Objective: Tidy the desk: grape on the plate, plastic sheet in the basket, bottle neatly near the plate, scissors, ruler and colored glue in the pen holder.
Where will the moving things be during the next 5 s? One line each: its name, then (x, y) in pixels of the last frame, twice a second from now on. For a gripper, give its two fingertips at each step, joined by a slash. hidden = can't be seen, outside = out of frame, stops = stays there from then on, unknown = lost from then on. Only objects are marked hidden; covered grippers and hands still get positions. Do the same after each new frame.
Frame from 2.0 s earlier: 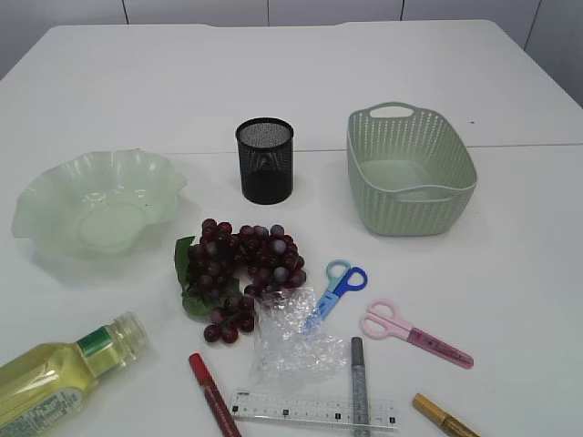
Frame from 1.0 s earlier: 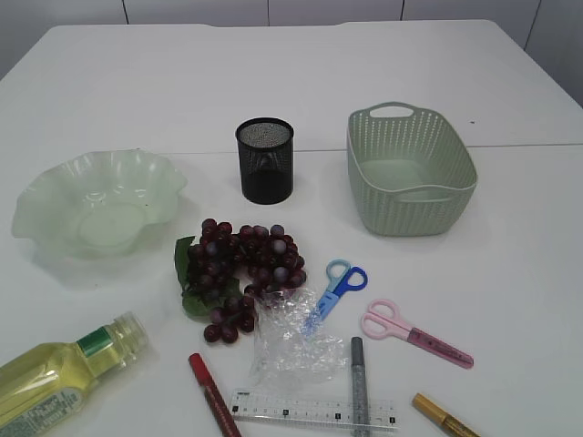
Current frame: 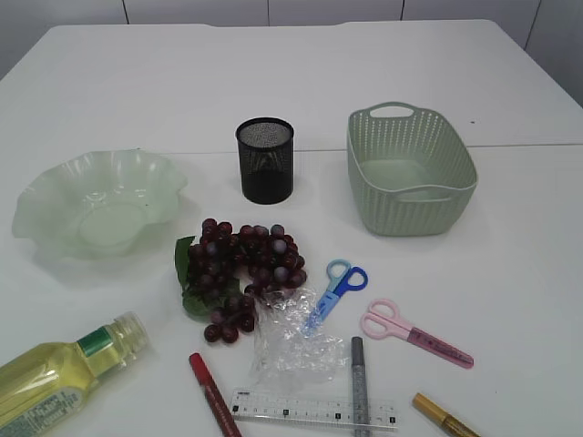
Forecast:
bunch of dark red grapes: (240, 272) (240, 272) (240, 272) (240, 272) (240, 272) (240, 272) (240, 273) (241, 273) (243, 273) (239, 261) (227, 242)
robot's left gripper: outside outside outside/(23, 106) (169, 151)/(193, 166) (199, 205)/(228, 228) (213, 224)/(243, 250) (211, 224)/(240, 251) (214, 244)/(242, 270) (223, 240)/(237, 253) (221, 203)/(232, 213) (209, 172)/(219, 181)
robot's right gripper: outside outside outside (565, 220)/outside (555, 229)/outside stops

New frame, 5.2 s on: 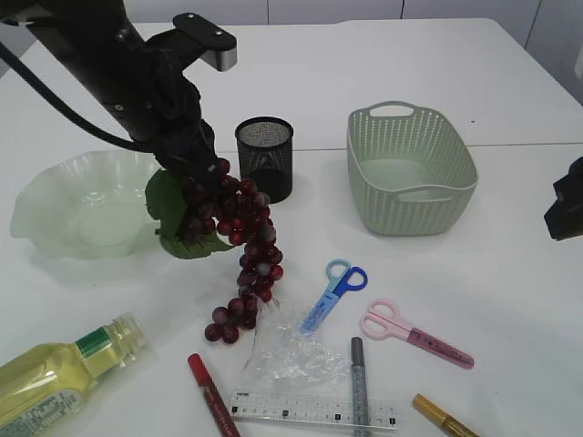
bunch of dark red grapes: (220, 233) (200, 201) (171, 163) (124, 123) (87, 104) (79, 118) (98, 167) (100, 183) (101, 198) (102, 206) (102, 206)
robot's left gripper: (206, 164)/(216, 173) (187, 131)/(194, 139) (160, 90)/(168, 98) (94, 38)/(104, 48) (35, 18)/(48, 24) (54, 64)/(66, 68) (65, 115)/(76, 116) (65, 128)/(100, 129) (52, 186)/(88, 186) (19, 188)/(58, 189) outside/(6, 214)
robot's right gripper: (555, 229)/outside (555, 228)/outside (555, 228)/outside (555, 228)/outside (555, 228)/outside (555, 228)/outside (555, 228)/outside (558, 227)/outside (561, 226)/outside (536, 219)/outside (431, 213)/(472, 190)

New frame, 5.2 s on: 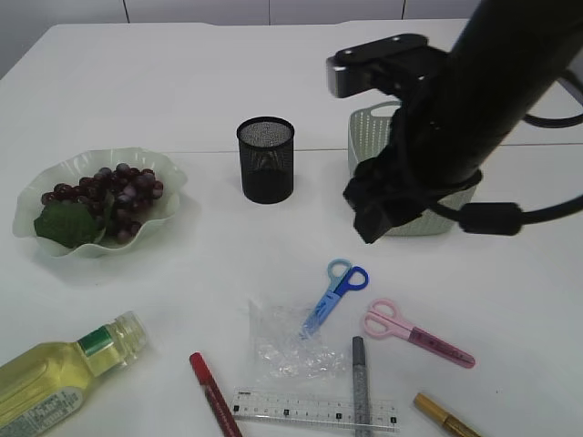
clear plastic sheet: (291, 344) (291, 344) (291, 344) (291, 344) (291, 344) (290, 342) (261, 322) (278, 279) (345, 187) (416, 103) (408, 156)
robot's right gripper: (363, 233)/(399, 212) (272, 292)/(314, 262) (244, 300)/(288, 268) (250, 338)/(290, 304) (263, 349)/(287, 327) (275, 336)/(275, 336) (259, 299)/(259, 299) (274, 255)/(274, 255) (363, 147)/(363, 147) (428, 94)/(428, 94) (411, 142)/(428, 140)

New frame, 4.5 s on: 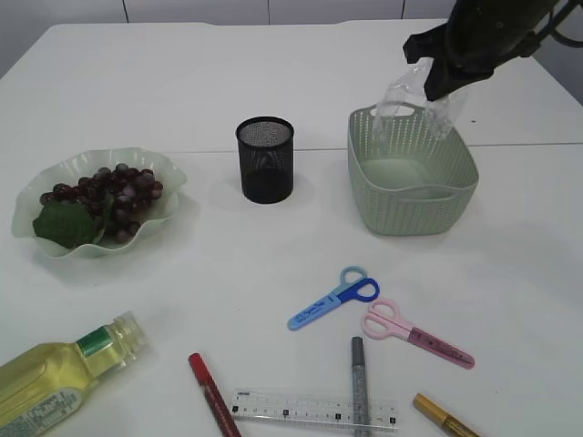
clear plastic sheet: (418, 102) (408, 157) (406, 176) stops
robot's left gripper: outside outside outside outside outside outside outside/(4, 284) outside/(2, 358) outside outside outside/(3, 406)
robot's right gripper: (430, 95)/(430, 95) (410, 142)/(429, 140) (396, 108)/(434, 108) (414, 65)/(458, 66) (458, 157)/(507, 155) (503, 224)/(556, 218) (541, 267)/outside (535, 252)/outside (534, 249)/outside stops

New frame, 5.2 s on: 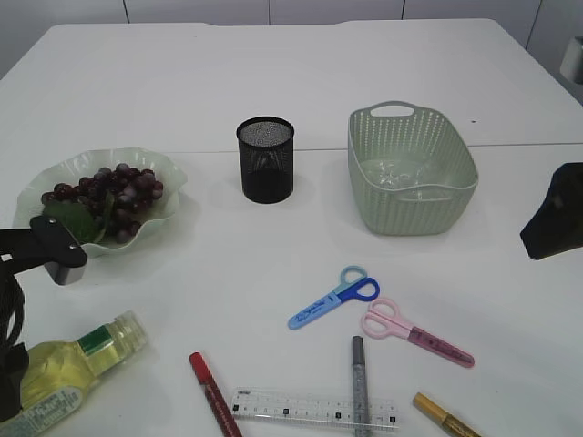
bottle of yellow drink: (50, 384) (50, 384) (50, 384) (50, 384) (50, 385) (51, 350) (50, 266) (47, 229) (40, 175) (41, 129) (71, 111)
robot's left gripper: outside/(5, 411) outside/(9, 417) outside/(19, 426) (5, 392)/outside (7, 398)/(23, 433) (16, 366)/(36, 399) (24, 262)/(54, 290) (31, 263)/(68, 282) (29, 196)/(70, 209) (14, 130)/(59, 138) (75, 104)/(116, 112)

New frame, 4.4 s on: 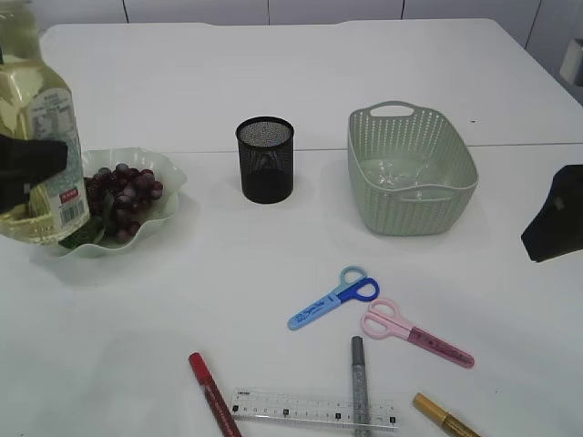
bottle of yellow drink: (35, 132) (65, 115) (96, 98) (127, 87) (162, 105) (179, 132) (178, 185) (182, 204) stops
robot's left gripper: (13, 136)/(58, 146) (63, 111)/(105, 118) (106, 87)/(144, 95) (113, 83)/(150, 91) (156, 109)/(190, 127) (177, 145)/(208, 157) (173, 195)/(203, 206) (176, 221)/(204, 232) (172, 216)/(203, 227) (168, 210)/(205, 223) (166, 177)/(206, 192)

